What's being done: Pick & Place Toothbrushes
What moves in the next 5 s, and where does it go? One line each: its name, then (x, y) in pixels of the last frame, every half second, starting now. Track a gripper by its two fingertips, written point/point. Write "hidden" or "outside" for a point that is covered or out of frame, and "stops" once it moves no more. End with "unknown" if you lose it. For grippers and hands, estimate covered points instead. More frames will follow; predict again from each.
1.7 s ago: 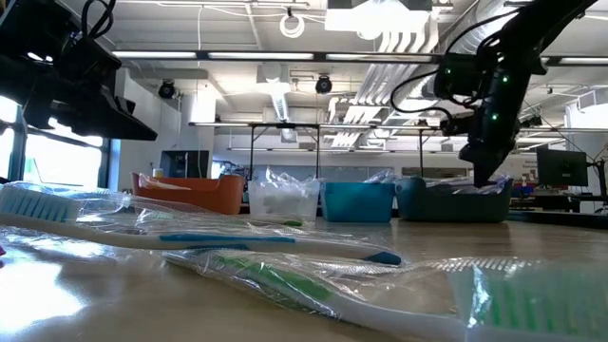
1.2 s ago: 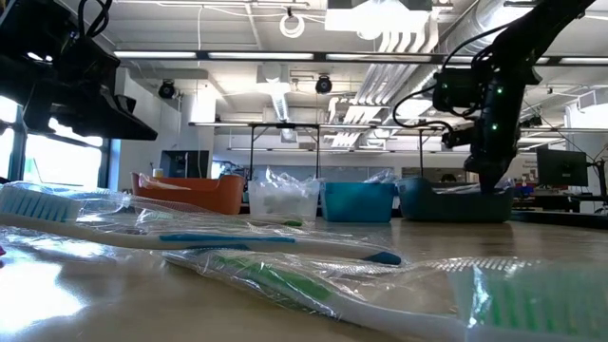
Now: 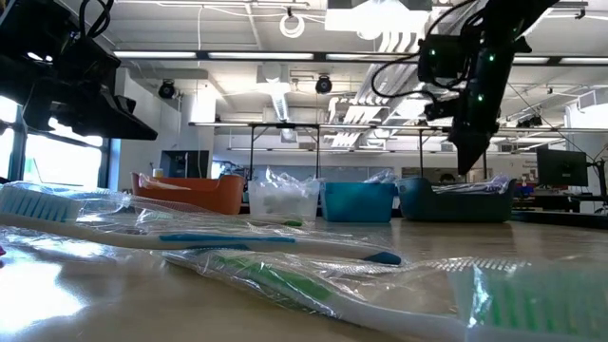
robot's left gripper: (152, 140)/(152, 140) (152, 140)/(152, 140) (152, 140)/(152, 140) (152, 140)/(152, 139) (152, 140)/(152, 139) (152, 140)/(152, 139) (153, 138)/(153, 138) (163, 127)/(163, 126) (183, 129)/(182, 128) (197, 138)/(197, 138) (195, 140)/(194, 140)
robot's right gripper: (464, 175)/(467, 169) (403, 133)/(406, 137) (369, 81)/(370, 89) (367, 73)/(366, 80) (378, 50)/(378, 50) (422, 47)/(422, 47) (439, 64)/(439, 64) (440, 73)/(440, 73) (440, 75)/(440, 76) (436, 88)/(436, 89) (435, 94)/(435, 94)

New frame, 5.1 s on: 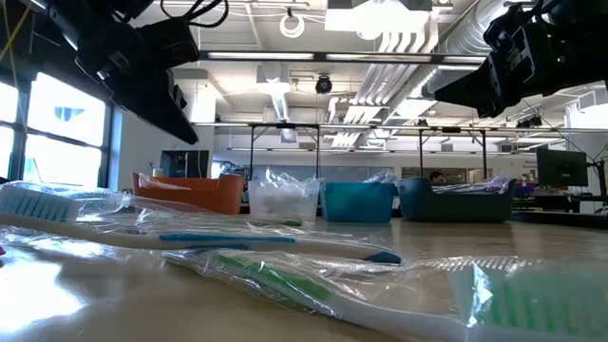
wrapped green and white toothbrush: (226, 220) (226, 220) (226, 220) (226, 220) (226, 220) (228, 212) (234, 191) (259, 127) (280, 94) (291, 125) (293, 145)
robot's left gripper: (194, 141)/(194, 141) (194, 172)/(190, 169) (196, 187)/(193, 185) (189, 207)/(188, 206) (183, 227)/(184, 228) (184, 227)/(184, 227) (203, 193)/(203, 193) (241, 112)/(241, 112) (264, 106)/(264, 106) (281, 139)/(281, 139) (277, 163)/(277, 163)

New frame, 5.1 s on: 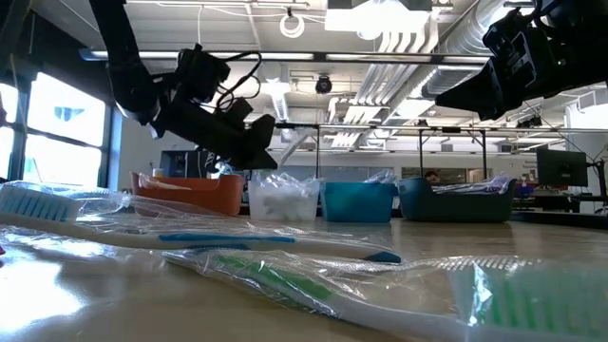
wrapped green and white toothbrush: (293, 148) (292, 161) (291, 180) stops
robot's left gripper: (276, 167)/(276, 167) (274, 175)/(274, 175) (272, 177)/(276, 175) (273, 170)/(281, 168) (285, 140)/(291, 139) (249, 135)/(251, 133) (216, 125)/(213, 117) (166, 92)/(164, 89) (118, 82)/(118, 82) (97, 102)/(97, 102) (110, 121)/(98, 107)

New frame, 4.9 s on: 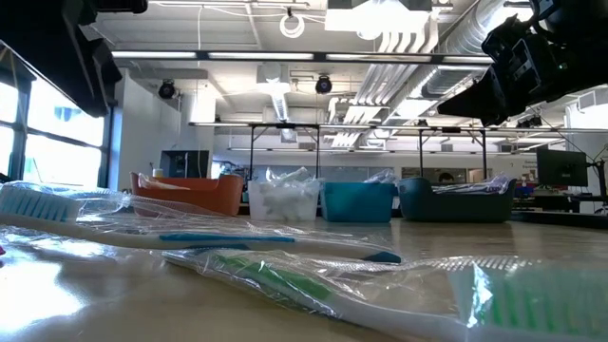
wrapped grey and white toothbrush: (49, 228) (49, 228) (49, 228) (49, 228) (49, 228) (49, 228) (49, 228) (53, 205) (85, 156) (184, 112) (247, 98)
robot's left gripper: (103, 112)/(91, 99) (98, 149)/(84, 135) (94, 171)/(80, 159) (95, 176)/(81, 164) (84, 217)/(66, 209) (83, 214)/(74, 210) (82, 214)/(76, 211) (80, 208)/(73, 206) (158, 140)/(154, 136) (244, 84)/(244, 80) (282, 57)/(283, 54)

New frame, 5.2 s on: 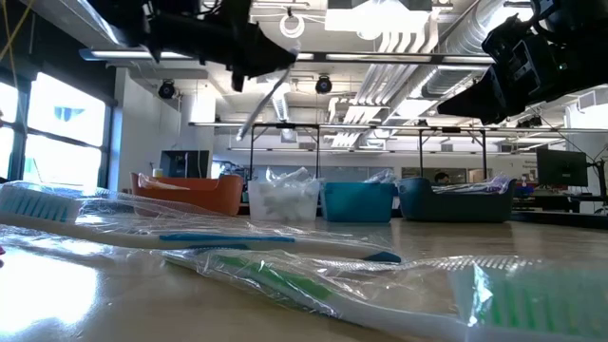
wrapped grey and white toothbrush: (267, 95) (307, 114) (339, 123) (342, 153) (337, 176) (335, 184) (339, 184) (341, 193) stops
robot's left gripper: (294, 65)/(296, 62) (326, 77)/(328, 75) (352, 90)/(354, 88) (349, 128)/(352, 126) (343, 148)/(346, 146) (338, 154)/(349, 149) (339, 153)/(352, 148) (346, 152)/(358, 145) (353, 143)/(364, 134) (373, 107)/(375, 104) (317, 93)/(317, 92)

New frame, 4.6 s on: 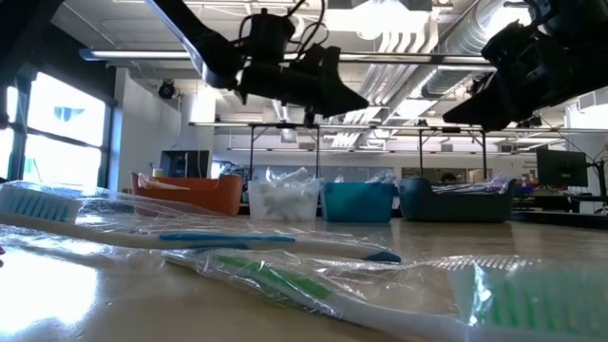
robot's left gripper: (366, 106)/(367, 105) (303, 92)/(303, 92) (243, 108)/(243, 107) (193, 95)/(192, 94) (176, 116)/(175, 115) (156, 113)/(155, 112) (124, 127)/(123, 127) (94, 159)/(92, 159) (79, 159)/(77, 159) (74, 176)/(55, 172) (62, 182)/(25, 175)
robot's right gripper: (445, 117)/(445, 117) (445, 115)/(445, 115) (443, 110)/(443, 110) (439, 103)/(439, 103) (439, 102)/(439, 102) (440, 102)/(439, 102) (439, 108)/(439, 108) (437, 112)/(437, 112) stops

